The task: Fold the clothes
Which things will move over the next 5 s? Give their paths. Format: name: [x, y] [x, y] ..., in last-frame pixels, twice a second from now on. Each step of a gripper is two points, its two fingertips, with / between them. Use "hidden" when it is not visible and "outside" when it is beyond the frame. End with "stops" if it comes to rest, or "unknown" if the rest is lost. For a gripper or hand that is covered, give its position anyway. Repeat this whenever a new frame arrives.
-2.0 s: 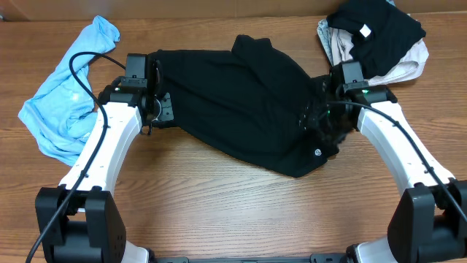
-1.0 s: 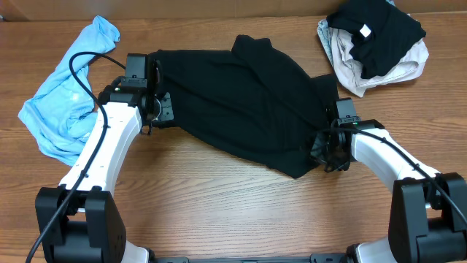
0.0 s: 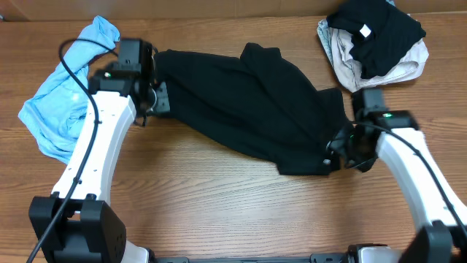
black t-shirt: [255, 108] [255, 108] [255, 108] [255, 109] [254, 107] [251, 117] [249, 125] [246, 120] [244, 117] stops
robot's left gripper: [154, 103]/[154, 103] [153, 102]/[154, 102] [154, 103]/[154, 103] [154, 103]/[154, 103] [143, 94]/[143, 94] [138, 125]/[139, 125] [145, 180]/[146, 180] [150, 150]/[151, 150] [146, 134]/[146, 134] [141, 127]/[152, 122] [126, 123]/[155, 113]
robot's right gripper: [334, 147]/[353, 160] [317, 156]/[336, 167] [315, 170]/[328, 177] [319, 171]/[319, 172] [333, 161]/[333, 161] [348, 179]/[348, 179] [340, 191]/[340, 191] [321, 140]/[321, 140] [337, 117]/[337, 117] [330, 112]/[332, 113] [333, 125]/[356, 139]

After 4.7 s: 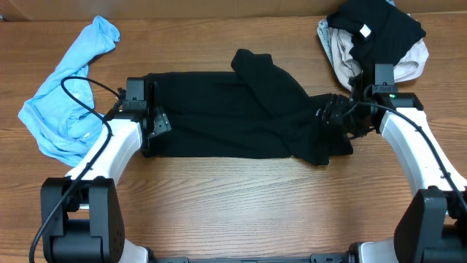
black t-shirt: [243, 117] [243, 117] [243, 117] [243, 117] [244, 118] [250, 120] [257, 123] stops
robot's left gripper: [132, 132]/[158, 122] [119, 109]/[155, 98] [119, 109]/[155, 98] [119, 108]/[155, 98] [119, 109]/[155, 99] [119, 113]/[155, 104] [123, 100]/[160, 92] [136, 55]/[171, 50] [145, 69]/[175, 66] [170, 80]/[178, 80] [170, 83]/[170, 83]
robot's right gripper: [321, 114]/[341, 123] [335, 137]/[357, 151] [341, 146]/[347, 150] [341, 144]/[344, 146] [336, 151]/[338, 153] [354, 157]/[357, 160] [362, 127]/[377, 140] [324, 34]/[357, 36] [293, 47]/[321, 47] [282, 50]/[308, 50] [272, 50]/[294, 51]

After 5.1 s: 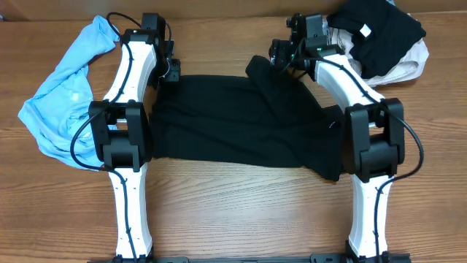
black t-shirt: [257, 123] [257, 123] [257, 123] [257, 123] [255, 121] [255, 121] [256, 121] [257, 123] [257, 125] [260, 132] [262, 134]
robot's left gripper: [169, 83]/[169, 83] [169, 82]/[169, 82] [168, 81]/[169, 81] [167, 80]/[167, 80] [166, 76]/[166, 76] [166, 77]/[166, 77] [167, 78]/[167, 78] [161, 67]/[161, 67] [159, 82]/[159, 82] [160, 103]/[161, 103] [144, 110]/[174, 112]
robot's right gripper: [271, 52]/[292, 54] [266, 62]/[282, 62] [265, 65]/[269, 65] [290, 43]/[294, 44] [265, 45]/[282, 44] [261, 60]/[268, 59] [275, 60]/[275, 60] [323, 49]/[323, 49] [334, 83]/[334, 83] [331, 125]/[331, 125] [332, 134]/[350, 139]

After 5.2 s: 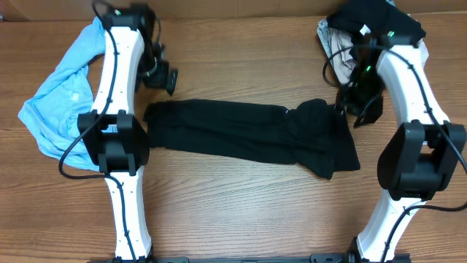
black t-shirt: [263, 134] [263, 134] [263, 134] [263, 134] [258, 133] [227, 127] [235, 128] [248, 130] stops
robot's left gripper: [137, 88]/[172, 90] [120, 59]/[160, 60] [128, 97]/[162, 95] [146, 123]/[175, 121] [163, 123]/[164, 123] [130, 102]/[131, 101] [167, 97]/[168, 97] [223, 100]/[226, 102] [212, 86]/[243, 99] [176, 60]/[210, 68] [175, 66]/[210, 74]
robot's right gripper: [337, 118]/[355, 123] [327, 87]/[351, 93] [324, 108]/[352, 113] [325, 100]/[354, 105] [325, 88]/[350, 93] [318, 92]/[338, 96] [318, 86]/[341, 91] [322, 85]/[345, 91] [309, 102]/[334, 109] [294, 130]/[316, 137] [300, 136]/[316, 140]

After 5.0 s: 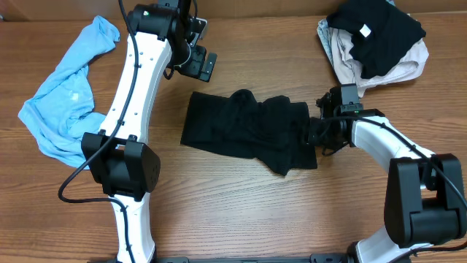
black t-shirt: [252, 130] [255, 131] [281, 126] [270, 127] [261, 128] [262, 127] [262, 127] [261, 129] [263, 129] [265, 129] [279, 126]
robot's left gripper: [175, 67]/[210, 75] [169, 64]/[204, 72] [135, 62]/[171, 67] [125, 60]/[162, 62] [128, 58]/[164, 59] [134, 62]/[169, 63] [139, 71]/[173, 72] [145, 69]/[177, 68] stops
robot's right gripper: [301, 137]/[314, 140] [320, 140]/[320, 140] [342, 99]/[342, 99] [238, 99]/[238, 99] [205, 127]/[217, 123] [261, 81]/[281, 84] [261, 125]/[261, 125] [242, 131]/[244, 132] [243, 123]/[263, 128] [260, 149]/[282, 150] [295, 139]/[317, 144]

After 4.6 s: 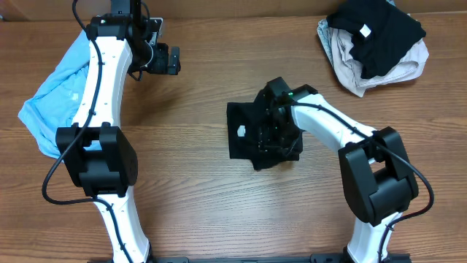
black t-shirt: [265, 129] [282, 125] [299, 121] [300, 121] [301, 121] [315, 94] [355, 38] [391, 11] [391, 12] [381, 16] [373, 20]
robot's left gripper: [147, 68]/[179, 68] [147, 67]/[179, 66] [147, 66]/[179, 66] [147, 66]/[179, 66] [147, 66]/[179, 66] [144, 65]/[177, 65] [139, 58]/[173, 59] [138, 52]/[172, 53] [138, 44]/[172, 45] [138, 43]/[172, 45] [141, 50]/[174, 51]
robot's right gripper: [264, 151]/[287, 152] [299, 133]/[322, 137] [258, 107]/[284, 106] [265, 122]/[287, 118] [279, 117]/[281, 117] [299, 79]/[300, 79] [378, 13]/[380, 13] outside outside [374, 7]/outside [316, 20]/[351, 6]

